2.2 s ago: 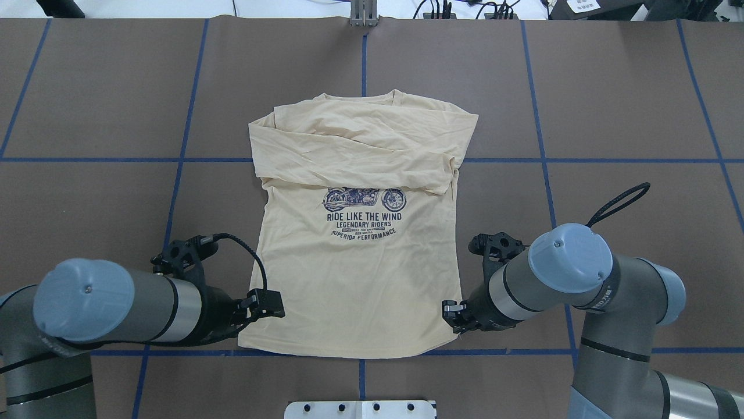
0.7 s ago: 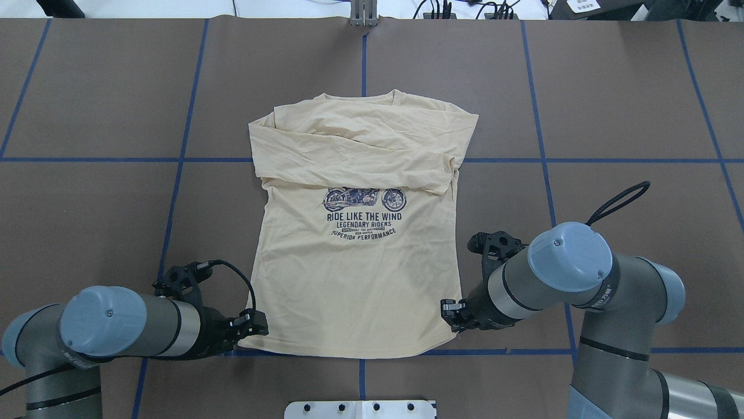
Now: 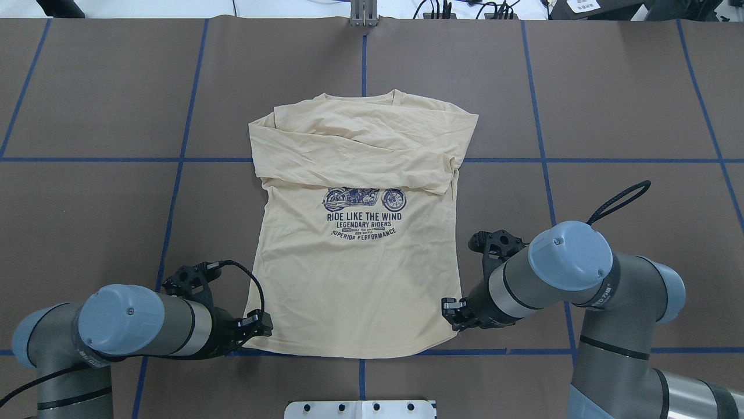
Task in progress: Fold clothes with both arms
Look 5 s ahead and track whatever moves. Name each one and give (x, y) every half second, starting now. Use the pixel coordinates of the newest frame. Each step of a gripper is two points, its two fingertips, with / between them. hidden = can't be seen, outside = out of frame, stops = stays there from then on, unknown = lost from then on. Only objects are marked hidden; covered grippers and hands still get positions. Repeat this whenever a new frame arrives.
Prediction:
cream printed long-sleeve shirt: (360, 222) (360, 222) (361, 223) (362, 230) (364, 237) (365, 244) (371, 257) (376, 269) (375, 241) (375, 218) (375, 209)
robot's left gripper: (238, 343)/(270, 330) (232, 345)/(263, 332) (240, 342)/(258, 335) (251, 338)/(252, 338) (245, 340)/(246, 340) (248, 376)/(249, 376) (244, 410)/(245, 409) (245, 397)/(246, 397) (242, 333)/(243, 332) (251, 268)/(252, 268) (247, 215)/(248, 214)
robot's right gripper: (454, 325)/(455, 325) (455, 325)/(456, 325) (457, 324)/(458, 324) (458, 324)/(459, 324) (468, 332)/(470, 332) (486, 373)/(487, 373) (516, 405)/(517, 405) (510, 390)/(511, 390) (504, 327)/(505, 327) (507, 246)/(508, 246) (502, 195)/(503, 196)

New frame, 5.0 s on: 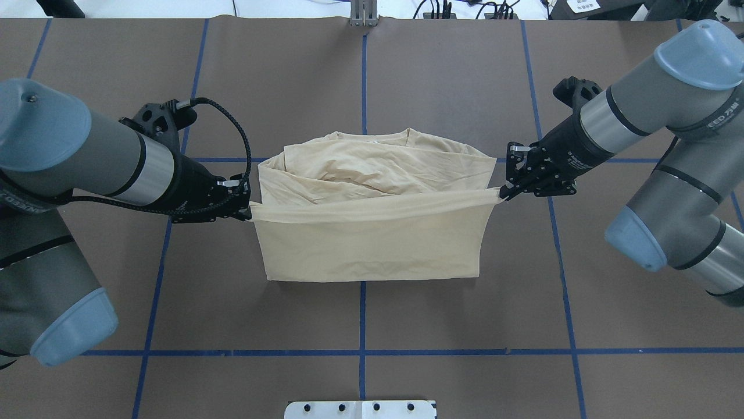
cream printed long-sleeve shirt: (375, 208) (377, 202) (376, 199) (375, 199) (375, 198) (375, 197) stops
robot's left gripper: (247, 212)/(248, 212) (251, 191)/(252, 190) (260, 180)/(261, 180) (270, 164)/(271, 163) (282, 155)/(283, 155) (281, 151)/(282, 151) (279, 143)/(280, 143) (281, 135)/(282, 135) stops
robot's right gripper: (502, 192)/(503, 193) (504, 169)/(505, 170) (492, 158)/(493, 159) (487, 152)/(488, 153) (482, 145)/(483, 145) (482, 144)/(482, 144) (481, 139)/(482, 140) (481, 129)/(482, 130) (484, 128)/(485, 128) (476, 142)/(477, 142) (475, 146)/(476, 146)

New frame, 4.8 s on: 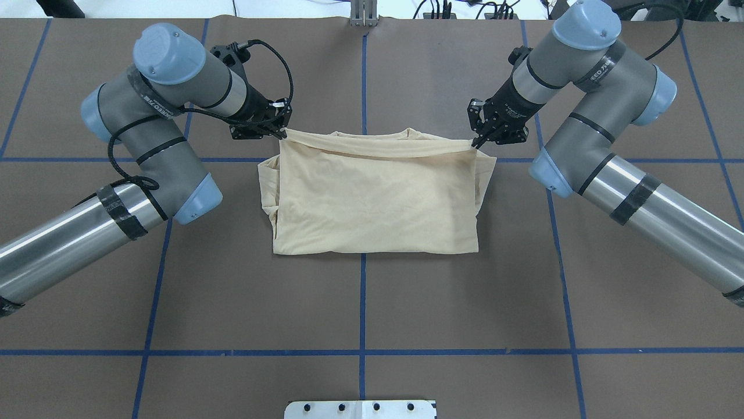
robot's left gripper: (283, 135)/(284, 135) (282, 138)/(283, 137) (284, 136)/(291, 133) (258, 134)/(293, 117) (246, 134)/(284, 116) stops
robot's right gripper: (474, 145)/(475, 145) (476, 146)/(477, 146) (470, 141)/(481, 147) (466, 128)/(500, 147) (478, 157)/(513, 178) (456, 202)/(491, 222) (453, 219)/(489, 238) (452, 229)/(488, 248) (454, 238)/(483, 253) (461, 248)/(470, 252) (466, 251)/(468, 251)

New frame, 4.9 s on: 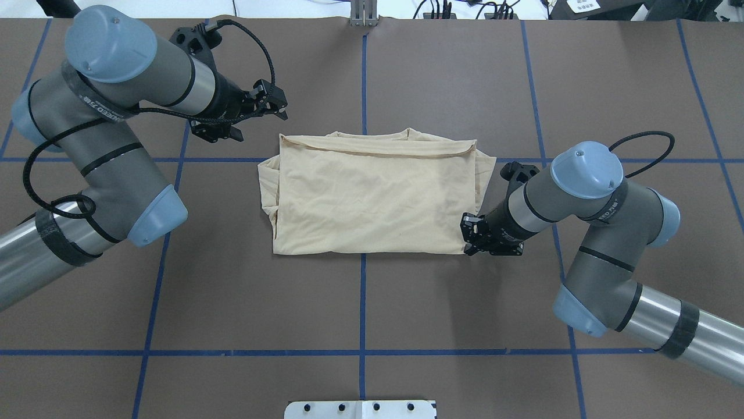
cream printed long-sleeve shirt: (377, 192) (374, 201) (371, 218) (366, 266) (366, 282) stops
robot's left gripper: (243, 135)/(283, 116) (242, 136)/(282, 117) (237, 138)/(277, 119) (234, 139)/(274, 120) (235, 142)/(275, 124) (230, 176)/(268, 158) (239, 220)/(275, 203) (241, 232)/(275, 218) (247, 237)/(276, 225) (251, 242)/(276, 233) (250, 243)/(275, 234)
robot's right gripper: (466, 250)/(467, 250) (456, 274)/(457, 275) (420, 333)/(422, 333) (381, 388)/(383, 389) (370, 374)/(395, 389) (387, 257)/(425, 288) (404, 205)/(441, 235) stops

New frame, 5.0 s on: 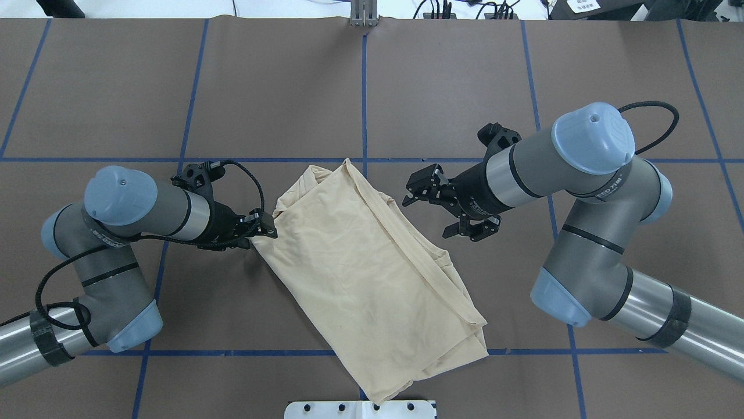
cream printed long-sleeve shirt: (366, 282) (366, 282) (367, 282) (369, 279) (368, 270) (363, 254) (358, 241) (350, 226) (340, 210) (334, 201) (334, 201)
robot's left gripper: (250, 243)/(275, 234) (251, 243)/(275, 234) (261, 240)/(271, 236) (266, 234)/(267, 234) (274, 194)/(275, 193) (301, 155)/(302, 155) (326, 136)/(326, 136) (314, 120)/(315, 120) (290, 111)/(290, 111) (273, 110)/(285, 103) (239, 112)/(274, 96)
robot's right gripper: (405, 203)/(442, 232) (405, 203)/(442, 232) (406, 202)/(443, 231) (410, 200)/(446, 229) (416, 190)/(452, 218) (421, 184)/(457, 212) (429, 181)/(465, 209) (431, 181)/(467, 209) (432, 182)/(468, 210) (430, 186)/(467, 210) (418, 200)/(459, 213)

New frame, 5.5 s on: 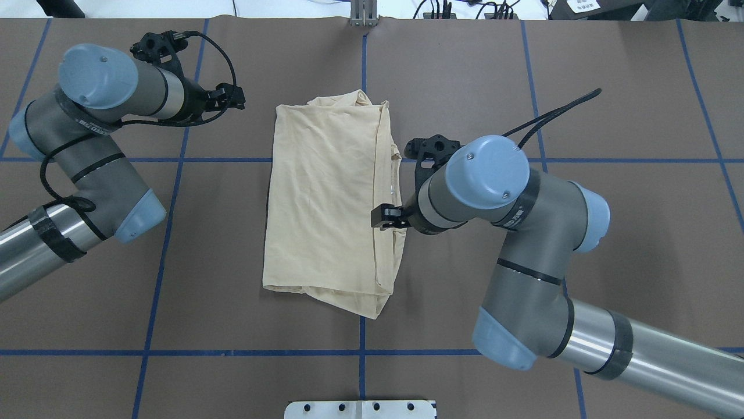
robot's left gripper: (204, 117)/(242, 105) (193, 121)/(232, 109) (190, 127)/(229, 115) (191, 130)/(229, 118) (194, 132)/(232, 120) (197, 132)/(236, 120) stops
robot's right gripper: (385, 224)/(430, 225) (371, 263)/(414, 251) (367, 277)/(407, 260) (372, 280)/(412, 264) (377, 281)/(417, 265) (392, 269)/(432, 255) (417, 257)/(457, 243) (400, 242)/(442, 228) (372, 220)/(412, 204) (374, 219)/(413, 203) (378, 222)/(417, 206)

